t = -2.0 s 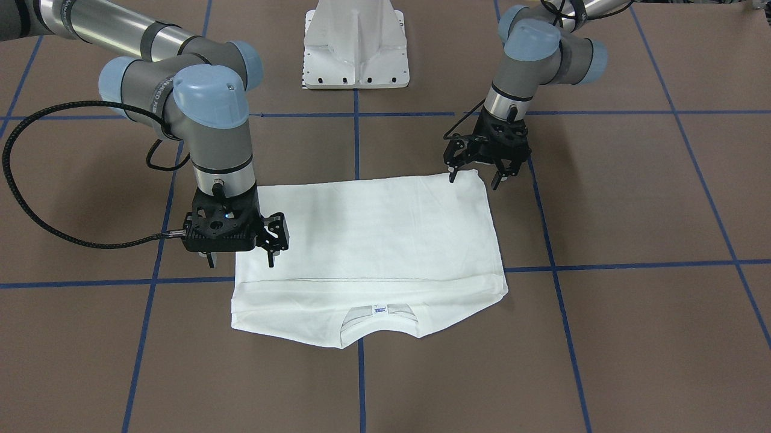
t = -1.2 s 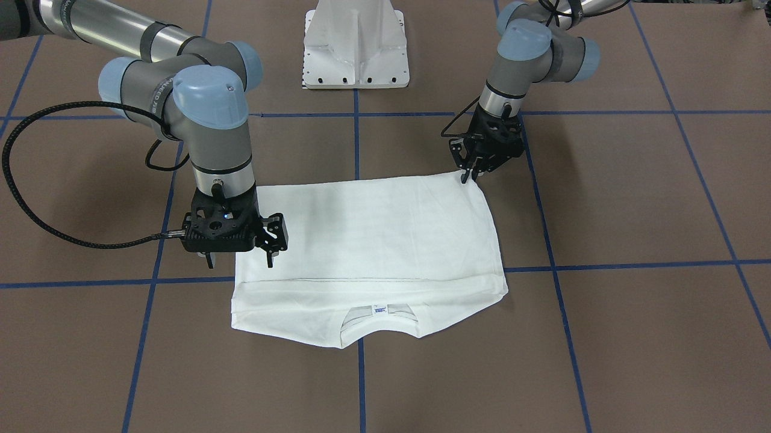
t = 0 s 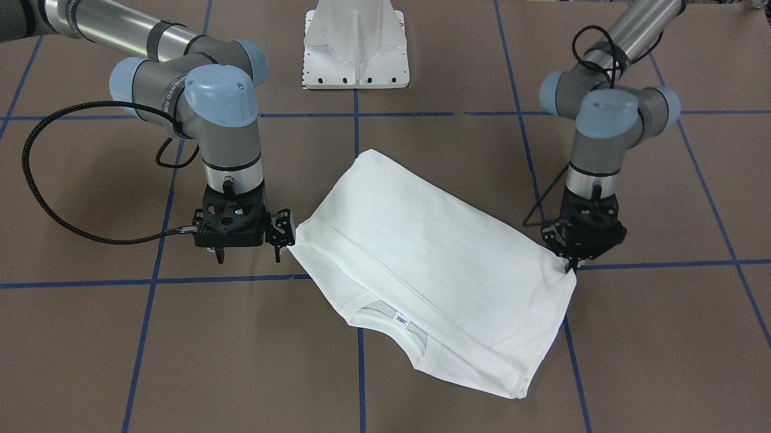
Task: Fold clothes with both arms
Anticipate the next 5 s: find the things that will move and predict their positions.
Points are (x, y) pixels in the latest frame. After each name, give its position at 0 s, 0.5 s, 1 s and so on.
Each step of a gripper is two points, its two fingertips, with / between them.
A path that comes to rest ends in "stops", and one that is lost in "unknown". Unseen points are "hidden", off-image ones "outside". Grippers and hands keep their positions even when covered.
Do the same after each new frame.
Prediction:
white T-shirt: (434, 275) (448, 300) (455, 310) (456, 310) (457, 310) (457, 310) (457, 310) (430, 300) (405, 290) (390, 284) (375, 279)
robot's left gripper: (570, 274)/(569, 273) (581, 372)/(580, 372) (577, 383)/(557, 379) (596, 367)/(543, 353) (594, 364)/(541, 351) (591, 362)/(539, 350) (592, 361)/(540, 348) (588, 359)/(537, 347) (584, 358)/(533, 345) stops
robot's right gripper: (277, 259)/(225, 261) (284, 257)/(232, 260) (300, 264)/(250, 266) (357, 294)/(310, 293) (369, 297)/(330, 297) (376, 305)/(344, 305) (363, 307)/(359, 307) (361, 293)/(357, 293) (311, 231)/(308, 231) (292, 218)/(285, 219) (325, 217)/(289, 216)

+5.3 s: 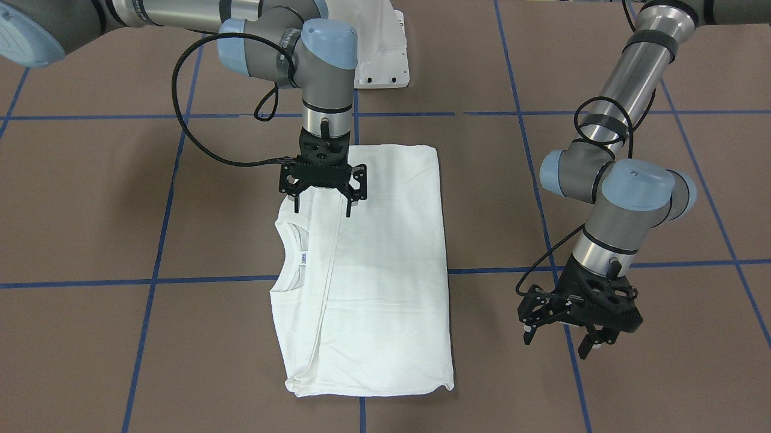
robot's left gripper: (578, 355)/(528, 342) (578, 355)/(527, 341) (577, 349)/(527, 335) (575, 346)/(526, 332) (574, 345)/(525, 331) (573, 344)/(524, 331) (570, 343)/(521, 329) (566, 341)/(518, 328) stops
robot's right gripper: (346, 214)/(300, 211) (356, 186)/(314, 182) (351, 179)/(311, 175) (345, 177)/(306, 174) (338, 178)/(299, 174) (306, 173)/(266, 169) (269, 165)/(227, 160) (291, 164)/(248, 163) (324, 189)/(281, 190) (314, 210)/(272, 209) (296, 217)/(254, 215)

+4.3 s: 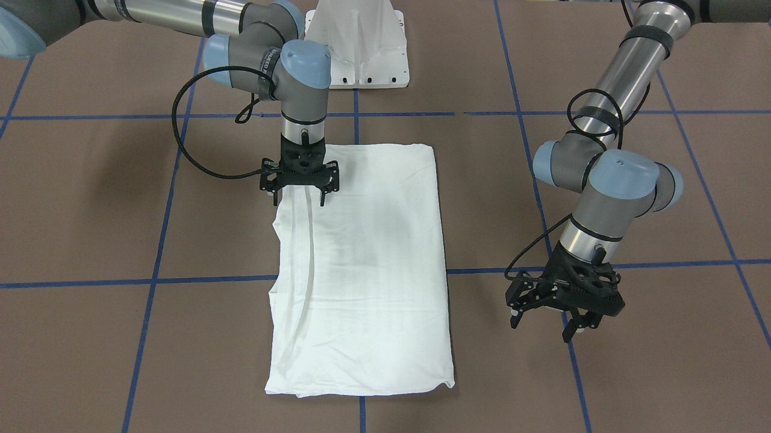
robot's left gripper: (562, 339)/(514, 326) (563, 339)/(515, 326) (563, 339)/(515, 325) (548, 329)/(500, 314) (502, 253)/(462, 234) (474, 163)/(437, 148) (444, 136)/(407, 131) (443, 147)/(406, 144) (445, 153)/(409, 151) (436, 155)/(409, 154) (427, 157)/(410, 156)
robot's right gripper: (320, 205)/(278, 204) (305, 214)/(263, 212) (268, 224)/(225, 221) (257, 207)/(210, 208) (269, 177)/(222, 180) (262, 161)/(222, 167) (267, 157)/(227, 163) stops

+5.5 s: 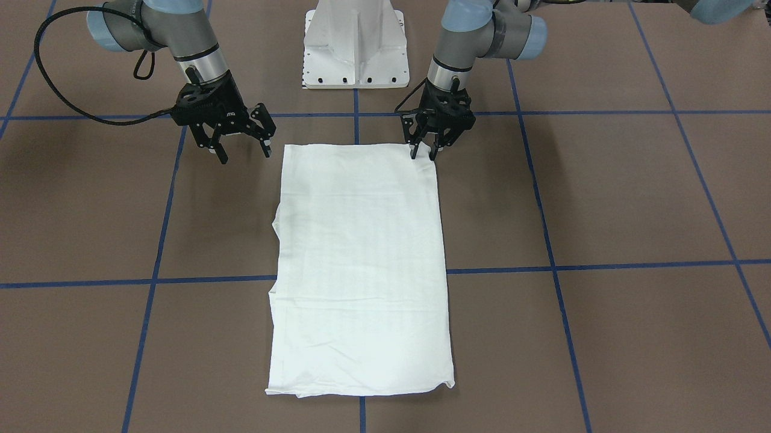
robot's right gripper: (268, 157)/(228, 163) (269, 157)/(229, 163) (269, 157)/(229, 163) (269, 157)/(229, 163) (276, 154)/(237, 158) (319, 145)/(285, 137) (324, 150)/(294, 137) (327, 159)/(300, 145) (326, 162)/(299, 148) (329, 164)/(305, 151) (334, 168)/(320, 161)

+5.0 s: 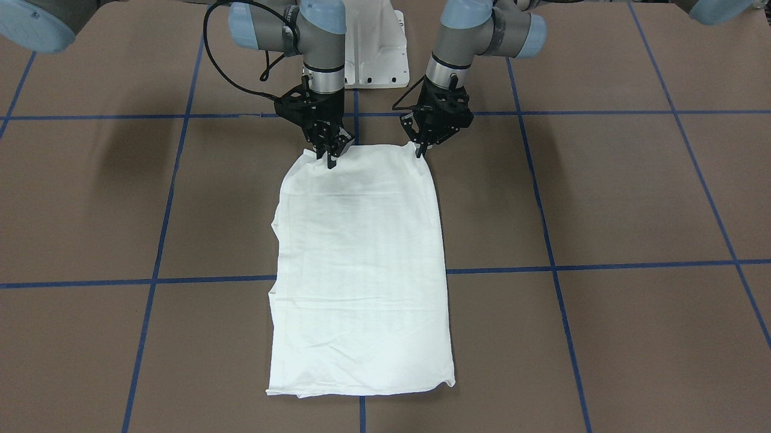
white T-shirt: (361, 274) (354, 232) (346, 190) (343, 166) (344, 173) (344, 193) (344, 212) (343, 224) stops
robot's left gripper: (419, 157)/(419, 157) (417, 154)/(417, 154) (407, 105)/(406, 104) (407, 57)/(407, 57) (418, 97)/(417, 97) (429, 156)/(428, 156) (428, 216)/(428, 216) (424, 260)/(424, 260) (425, 266)/(423, 266) (471, 258)/(437, 251) (505, 252)/(458, 239)
robot's right gripper: (333, 168)/(321, 162) (326, 166)/(322, 164) (315, 102)/(311, 100) (310, 69)/(306, 68) (307, 91)/(302, 90) (315, 136)/(310, 135) (311, 194)/(307, 192) (319, 226)/(315, 224) (324, 232)/(318, 229) (360, 223)/(325, 214) (376, 203)/(334, 198)

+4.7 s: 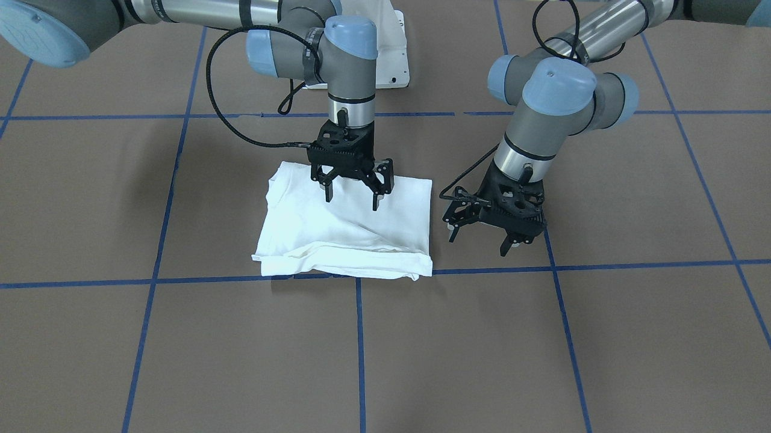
robot's left gripper: (499, 253)/(453, 240) (506, 252)/(459, 238) (505, 251)/(459, 238) (502, 250)/(456, 237) (462, 243)/(419, 238) (428, 248)/(386, 248) (438, 284)/(397, 292) (486, 328)/(444, 342) (483, 316)/(438, 325) (530, 245)/(479, 239) (680, 216)/(621, 200)
robot's right gripper: (374, 209)/(331, 201) (371, 217)/(328, 212) (338, 281)/(294, 275) (288, 334)/(240, 326) (293, 324)/(241, 322) (282, 304)/(230, 305) (279, 303)/(227, 304) (278, 303)/(226, 304) (274, 294)/(222, 296) (200, 235)/(143, 241) (68, 195)/(0, 206)

